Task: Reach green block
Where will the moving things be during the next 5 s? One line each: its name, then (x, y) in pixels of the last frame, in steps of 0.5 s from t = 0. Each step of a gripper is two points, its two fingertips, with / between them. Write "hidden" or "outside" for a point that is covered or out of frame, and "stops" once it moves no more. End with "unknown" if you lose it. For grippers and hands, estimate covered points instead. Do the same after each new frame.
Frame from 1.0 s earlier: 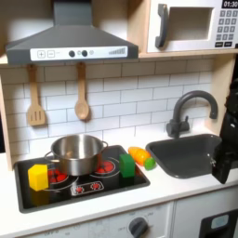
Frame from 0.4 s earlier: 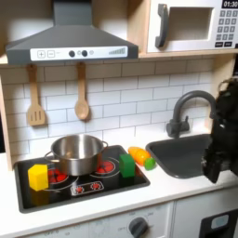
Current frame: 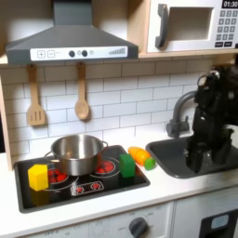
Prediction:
gripper: (192, 167)/(212, 161) (166, 156)/(184, 151) (142, 147)/(160, 142) (126, 145)/(144, 140) (118, 149)/(135, 144) (116, 153)/(133, 149) (118, 156)/(136, 152) (118, 164)/(136, 160) (118, 170)/(135, 165) (118, 173)/(135, 169) (118, 173)/(135, 168)

